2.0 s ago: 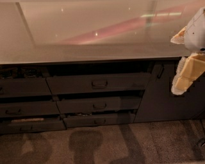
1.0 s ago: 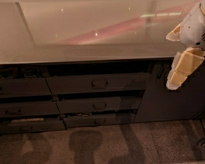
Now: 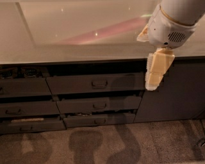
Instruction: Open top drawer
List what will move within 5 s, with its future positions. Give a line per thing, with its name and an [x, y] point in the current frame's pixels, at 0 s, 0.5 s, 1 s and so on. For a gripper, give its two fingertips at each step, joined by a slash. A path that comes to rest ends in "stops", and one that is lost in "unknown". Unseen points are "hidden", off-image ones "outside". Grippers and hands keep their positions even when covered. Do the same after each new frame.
robot gripper with yellow fingers: [137, 39]/[150, 89] [122, 42]/[149, 89] [118, 40]/[148, 89] [117, 39]/[147, 90] [115, 40]/[145, 92] [121, 56]/[147, 100] [124, 68]/[148, 105] [124, 69]/[148, 107] [125, 71]/[149, 109] [123, 73]/[148, 111] [122, 74]/[148, 112]

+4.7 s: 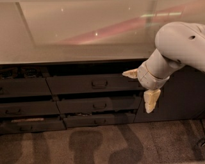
robot gripper with yellow fingers: [123, 74]/[148, 112] [122, 74]/[148, 112] [123, 72]/[150, 107] [125, 69]/[151, 102] [126, 69]/[151, 103] [127, 68]/[150, 104] [130, 71]/[151, 105] [135, 74]/[154, 105] [136, 74]/[154, 103] [134, 70]/[151, 97] [129, 68]/[146, 94]

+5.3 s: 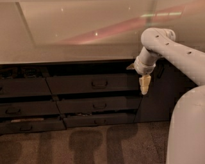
robot gripper with yellow fingers: [127, 69]/[144, 94] [127, 73]/[145, 99] [128, 86]/[148, 115] [130, 81]/[148, 109] [132, 76]/[148, 104] [133, 73]/[148, 99] [133, 73]/[145, 97] [133, 73]/[141, 92] [133, 73]/[139, 88] stops

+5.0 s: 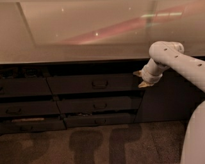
robot gripper with yellow fingers: [133, 73]/[139, 86] [139, 90]/[140, 93] [137, 102]/[139, 105] [136, 109]/[138, 112] [136, 109]/[138, 112] [133, 94]/[148, 118] [132, 89]/[151, 120] [136, 84]/[152, 115] [141, 72]/[155, 102] [140, 72]/[153, 101] [134, 70]/[148, 98]

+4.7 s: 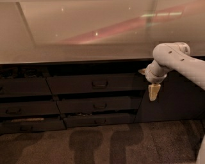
dark gray drawer: [99, 82] [99, 82] [99, 82] [99, 82] [99, 82] [99, 82] [99, 82] [99, 83] [99, 84] [99, 85] [99, 86]
robot gripper with yellow fingers: [138, 71]/[152, 100] [132, 69]/[146, 98] [130, 70]/[144, 97] [130, 72]/[144, 98] [129, 72]/[141, 95] [129, 72]/[136, 89] [129, 72]/[134, 84] [130, 73]/[134, 84] [131, 74]/[135, 83] [133, 77]/[136, 84] [134, 78]/[137, 85]

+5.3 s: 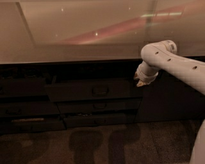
dark gray drawer: [99, 86] [99, 87] [99, 88] [99, 89] [99, 89] [99, 89] [99, 89] [99, 89] [99, 90] [99, 91] [100, 94]
robot gripper with yellow fingers: [134, 78]/[137, 86] [136, 80]/[139, 86] [137, 82]/[140, 86] [139, 84]/[141, 87] [138, 84]/[141, 87] [140, 80]/[142, 83] [139, 78]/[142, 81] [134, 81]/[136, 83] [130, 83]/[133, 85] [131, 84]/[133, 87] [132, 88]/[135, 90]

